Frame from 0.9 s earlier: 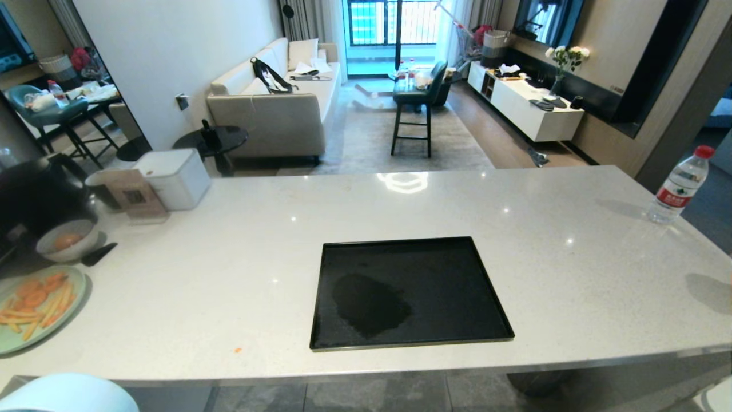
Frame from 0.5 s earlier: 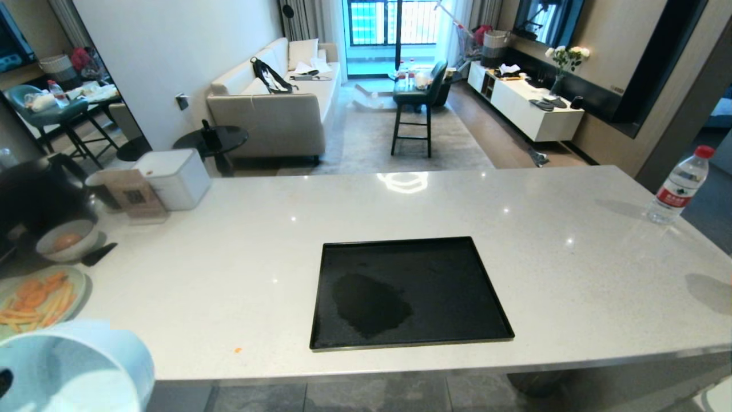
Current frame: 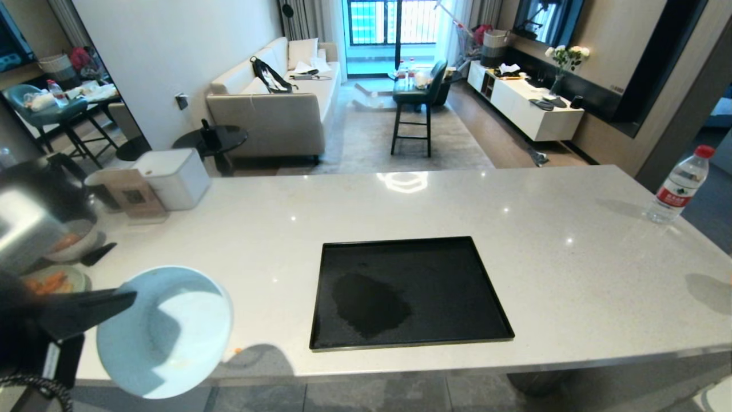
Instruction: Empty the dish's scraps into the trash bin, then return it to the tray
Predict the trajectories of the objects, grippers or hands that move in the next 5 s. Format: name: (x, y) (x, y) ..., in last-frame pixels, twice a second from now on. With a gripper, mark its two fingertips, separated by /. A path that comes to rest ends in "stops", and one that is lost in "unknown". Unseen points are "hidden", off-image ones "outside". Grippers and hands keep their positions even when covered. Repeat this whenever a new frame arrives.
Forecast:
light blue bowl: (165, 332) (286, 309) (380, 285) (391, 257) (379, 259) (364, 267) (356, 273) (358, 274) stops
robot's left gripper: (136, 296)/(138, 297) (273, 273)/(274, 274) (366, 255)/(367, 256) (370, 238)/(371, 238) (339, 243)/(340, 243) (327, 257)/(328, 257) (330, 266)/(331, 266) (333, 274)/(334, 274) (324, 278)/(341, 276) (300, 269)/(339, 265) (236, 297)/(289, 293)

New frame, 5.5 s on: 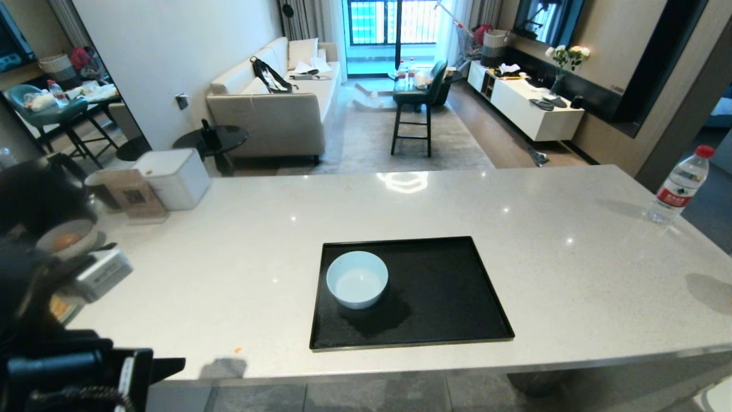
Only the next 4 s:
robot's left gripper: (180, 364)/(189, 364) outside outside outside stops

